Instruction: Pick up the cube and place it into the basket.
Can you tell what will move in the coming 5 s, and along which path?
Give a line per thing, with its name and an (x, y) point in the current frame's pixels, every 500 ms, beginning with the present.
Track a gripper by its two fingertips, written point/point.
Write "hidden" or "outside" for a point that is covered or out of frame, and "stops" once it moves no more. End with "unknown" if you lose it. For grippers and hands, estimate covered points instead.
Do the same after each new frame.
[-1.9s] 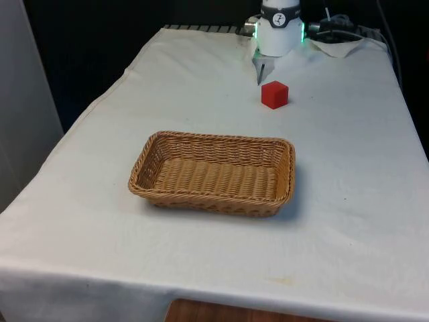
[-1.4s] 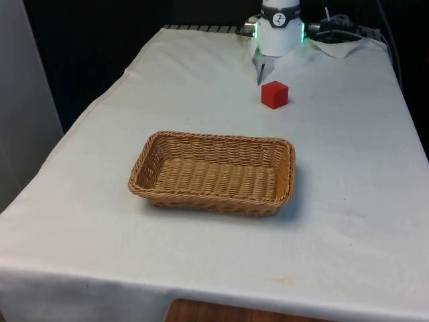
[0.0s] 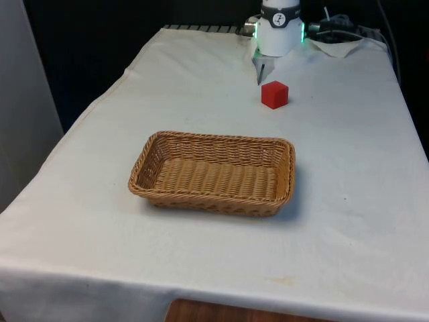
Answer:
black two-finger gripper: outside outside outside outside outside outside outside outside outside (276, 11)/(308, 4) (275, 27)/(307, 17)

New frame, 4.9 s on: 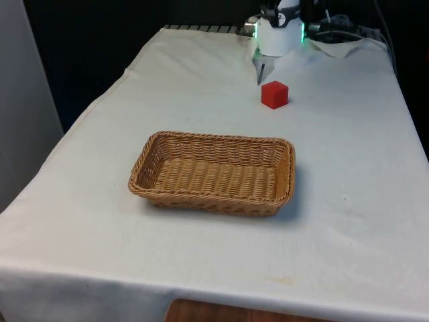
black two-finger gripper: (275, 26)/(307, 15) (274, 34)/(306, 23) (274, 42)/(306, 32) (269, 52)/(300, 40) (266, 66)/(296, 55) (264, 76)/(294, 64) (263, 85)/(293, 74) (262, 93)/(291, 84) (261, 101)/(290, 92) (263, 105)/(286, 97) (266, 103)/(285, 96)

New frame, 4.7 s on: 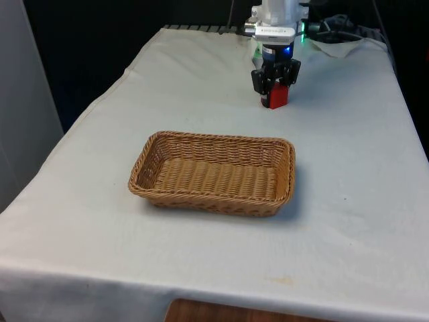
red cube: (275, 95) (276, 92) (280, 72) (281, 64) (281, 52) (282, 30) (278, 10) (268, 0) (263, 0) (260, 0) hidden
black two-finger gripper: (265, 106)/(284, 99) (267, 101)/(286, 94) (270, 84)/(289, 77) (271, 76)/(290, 69) (271, 65)/(292, 58) (272, 44)/(293, 37) (267, 22)/(289, 16) (257, 5)/(280, 1) (251, 2)/(275, 0) (248, 2)/(274, 0) outside

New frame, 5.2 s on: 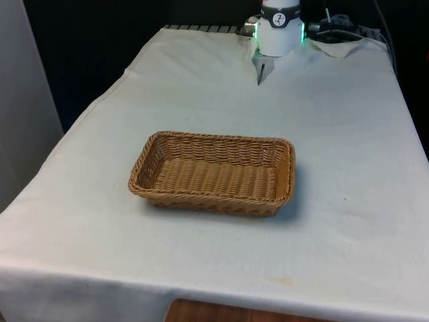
red cube: hidden hidden (278, 4) (281, 12) (275, 17) (269, 21) (264, 30) (261, 47) (257, 68) (248, 70) (242, 84)
black two-finger gripper: outside outside (263, 16)/(293, 10) (266, 26)/(296, 20) (261, 32)/(290, 27) (255, 36)/(284, 32) (249, 44)/(279, 42) (245, 61)/(275, 60) (242, 81)/(272, 82) (233, 82)/(263, 85) (226, 97)/(258, 100)

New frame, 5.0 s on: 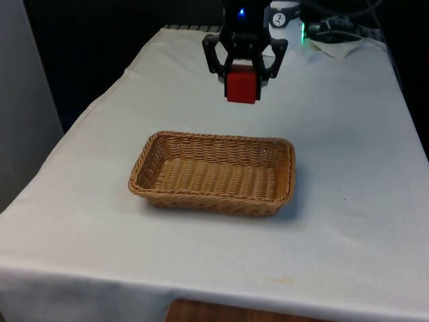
red cube: (242, 84) (236, 110) (226, 140) (217, 163) (216, 172) stops
black two-finger gripper: (226, 97)/(258, 100) (221, 121)/(252, 126) (211, 149)/(241, 156) (203, 170)/(232, 178) (201, 179)/(230, 186) (199, 181)/(232, 190) (196, 180)/(238, 192) (193, 168)/(240, 182) (191, 150)/(239, 164) (190, 131)/(239, 145) (190, 115)/(240, 127)

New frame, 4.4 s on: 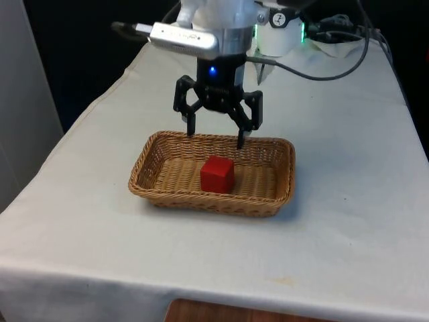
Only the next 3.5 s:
black two-finger gripper: (190, 135)/(239, 148) (190, 118)/(240, 130) (190, 101)/(241, 112) (191, 80)/(244, 88) (193, 59)/(247, 64) (199, 48)/(254, 52) (205, 38)/(260, 39) (210, 30)/(265, 30)

